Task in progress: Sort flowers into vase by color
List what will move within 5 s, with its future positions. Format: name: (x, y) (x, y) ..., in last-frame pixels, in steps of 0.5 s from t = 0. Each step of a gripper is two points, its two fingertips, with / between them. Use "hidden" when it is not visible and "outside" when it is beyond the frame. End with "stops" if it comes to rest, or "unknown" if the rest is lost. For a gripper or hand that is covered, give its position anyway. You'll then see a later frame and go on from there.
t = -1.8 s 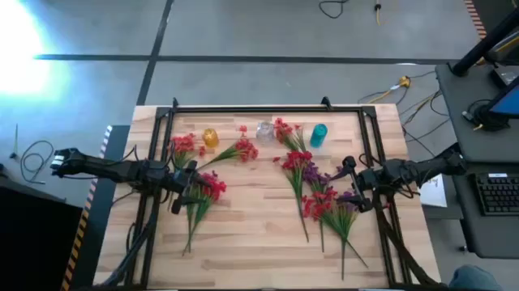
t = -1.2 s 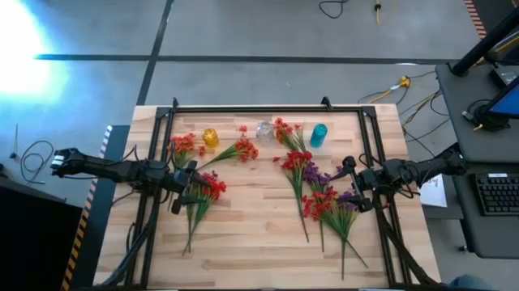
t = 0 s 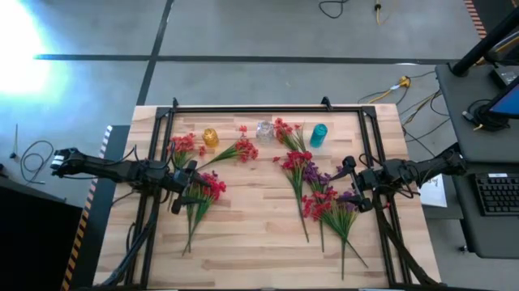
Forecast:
robot's left gripper: (211, 188)/(206, 202) (212, 187)/(207, 202) (210, 168)/(208, 184) (204, 161)/(199, 174) (205, 168)/(198, 182) (215, 174)/(221, 180) (203, 203)/(214, 210) (201, 207)/(211, 212) (204, 211)/(213, 217) (199, 209)/(208, 214) (196, 209)/(206, 214)
robot's right gripper: (334, 200)/(327, 183) (334, 200)/(327, 183) (335, 198)/(328, 182) (331, 178)/(329, 164) (333, 169)/(331, 156) (319, 173)/(321, 160) (316, 175)/(318, 161) stops

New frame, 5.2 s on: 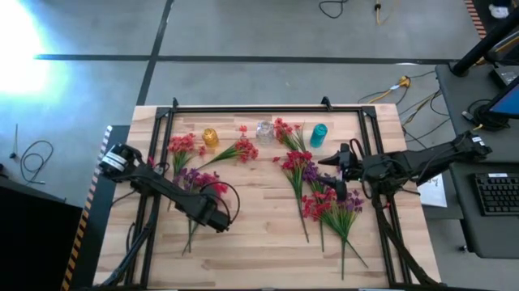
red flower bunch: (205, 200) (206, 199) (211, 197) (231, 182) (256, 140) (257, 104) (259, 94) (258, 92) (256, 97) (254, 106) (252, 113)
robot's left gripper: (199, 210)/(208, 214) (202, 209)/(206, 211) (205, 209)/(205, 209) (235, 186)/(235, 186) (268, 137)/(268, 137) (268, 109)/(268, 109) (267, 101)/(267, 101) (263, 100)/(263, 100) (264, 102)/(265, 104) (262, 108)/(268, 116) (252, 116)/(260, 126)

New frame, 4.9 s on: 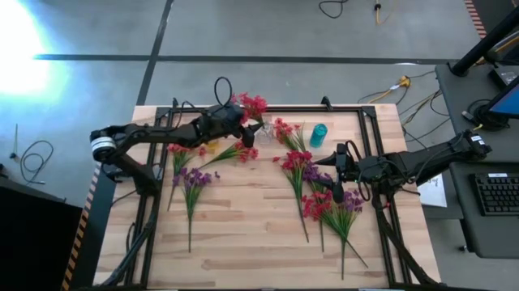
robot's left gripper: (255, 114)/(262, 124) (239, 122)/(247, 131) (227, 147)/(235, 155) (219, 181)/(228, 189) (214, 200)/(224, 207) (211, 210)/(223, 216) (201, 206)/(215, 212) (200, 212)/(212, 217) (198, 216)/(211, 220) (195, 218)/(210, 220) (192, 218)/(207, 219)

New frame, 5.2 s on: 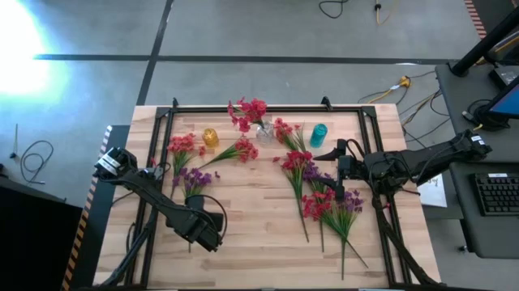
robot's left gripper: (191, 217)/(206, 218) (186, 213)/(201, 214) (183, 217)/(198, 220) (192, 219)/(205, 227) (226, 223)/(231, 239) (225, 219)/(227, 235) (211, 212)/(214, 227) (211, 209)/(215, 224) (214, 205)/(218, 220) (217, 201)/(222, 215) (225, 185)/(228, 200)
robot's right gripper: (312, 176)/(313, 160) (312, 176)/(313, 160) (312, 177)/(313, 161) (310, 174)/(312, 159) (308, 198)/(313, 187) (301, 212)/(308, 202) (312, 201)/(321, 190) (311, 196)/(320, 184) (307, 195)/(315, 182) (306, 196)/(311, 182) (305, 197)/(308, 182)

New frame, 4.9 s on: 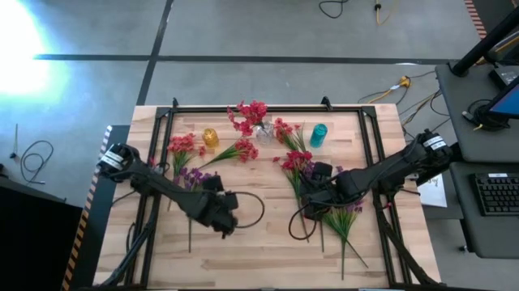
robot's left gripper: (224, 189)/(227, 204) (219, 177)/(222, 191) (218, 171)/(222, 184) (223, 167)/(228, 180) (218, 167)/(223, 180) stops
robot's right gripper: (304, 197)/(308, 182) (299, 198)/(302, 183) (292, 201)/(294, 186) (292, 200)/(292, 183) (299, 196)/(302, 180) (299, 205)/(306, 196) (302, 207)/(311, 198) (335, 214)/(346, 206) (336, 232)/(346, 225) (332, 226)/(340, 220) (330, 224)/(334, 221)

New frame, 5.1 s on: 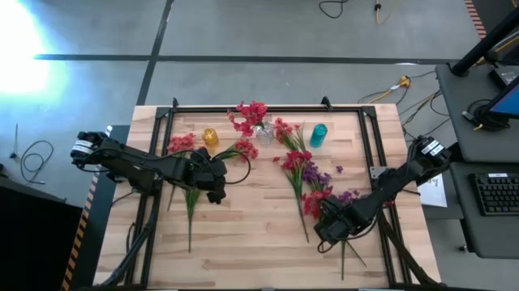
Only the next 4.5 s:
red flower bunch: (328, 217) (319, 213) (310, 210) stops
purple flower bunch: (346, 219) (346, 219) (346, 219) (346, 219) (346, 219) (346, 219) (348, 216) (350, 213) (351, 155) (337, 118)
robot's right gripper: (329, 223)/(333, 221) (322, 219)/(322, 219) (314, 218)/(318, 215) (328, 226)/(338, 220) (345, 230)/(359, 225) (340, 231)/(352, 227) (345, 230)/(350, 229) (354, 225)/(354, 225) (334, 158)/(335, 158) (336, 123)/(336, 122)

